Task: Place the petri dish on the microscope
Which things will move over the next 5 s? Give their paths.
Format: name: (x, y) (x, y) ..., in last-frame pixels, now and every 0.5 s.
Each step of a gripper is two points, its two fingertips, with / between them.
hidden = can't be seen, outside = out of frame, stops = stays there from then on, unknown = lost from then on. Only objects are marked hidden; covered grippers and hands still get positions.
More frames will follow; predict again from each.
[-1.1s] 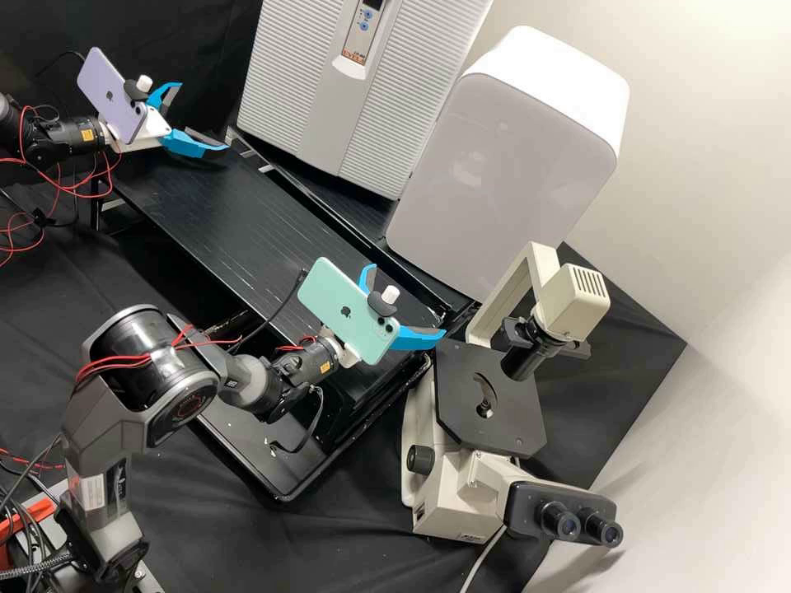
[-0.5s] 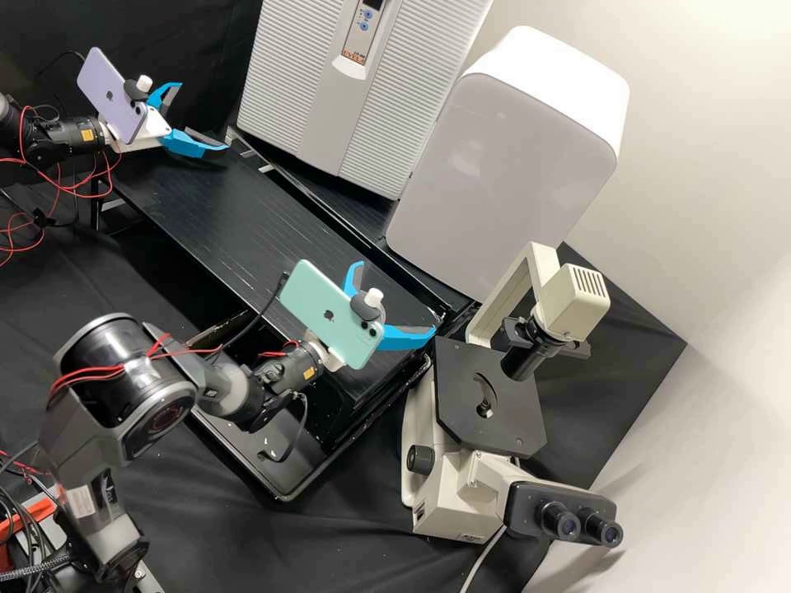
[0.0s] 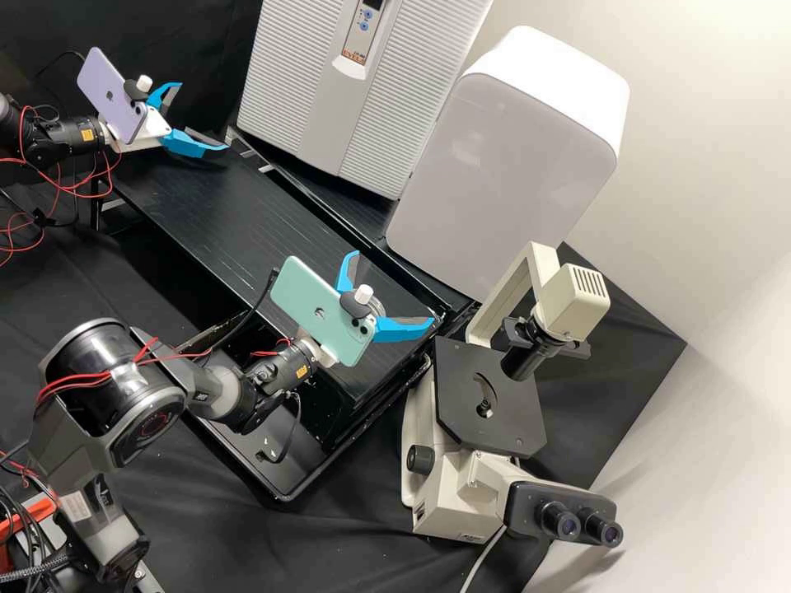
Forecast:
clear round petri dish: (356, 314) (356, 314) (356, 314) (356, 314) (356, 314) (356, 314) (356, 313) (355, 311) (354, 311) (377, 329) (430, 366)
right gripper: (358, 251)/(434, 319) (360, 259)/(433, 329) (361, 268)/(431, 340) (340, 272)/(412, 339) (318, 276)/(393, 337) (323, 276)/(398, 333) (327, 275)/(400, 330) (330, 275)/(395, 324) (335, 279)/(394, 322) (359, 295)/(415, 343) (417, 330)/(467, 387)

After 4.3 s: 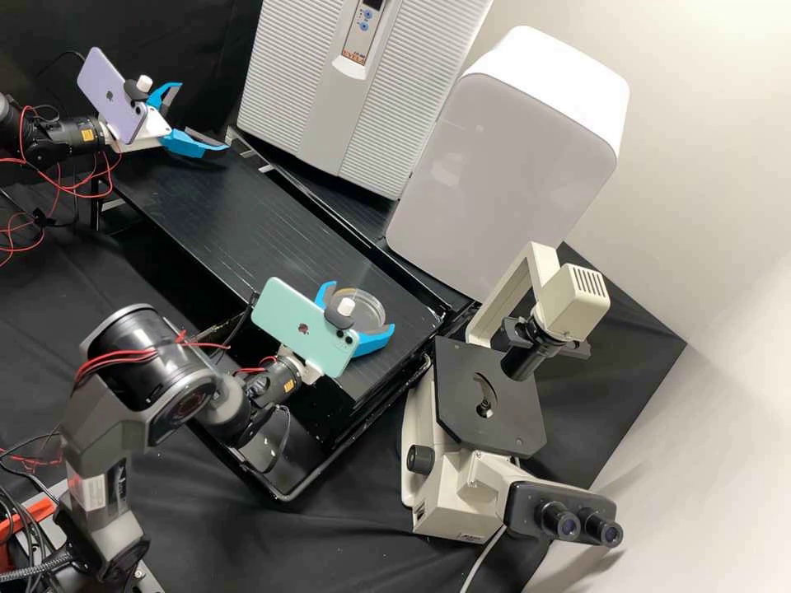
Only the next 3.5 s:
clear round petri dish: (356, 314) (409, 351) (462, 389) (484, 400) (486, 394) stops
right gripper: (336, 282)/(394, 325) (394, 316)/(446, 369) (452, 351)/(498, 413) (475, 360)/(521, 427) (477, 353)/(524, 419) (470, 348)/(525, 423) (447, 352)/(507, 439) (423, 358)/(481, 452)

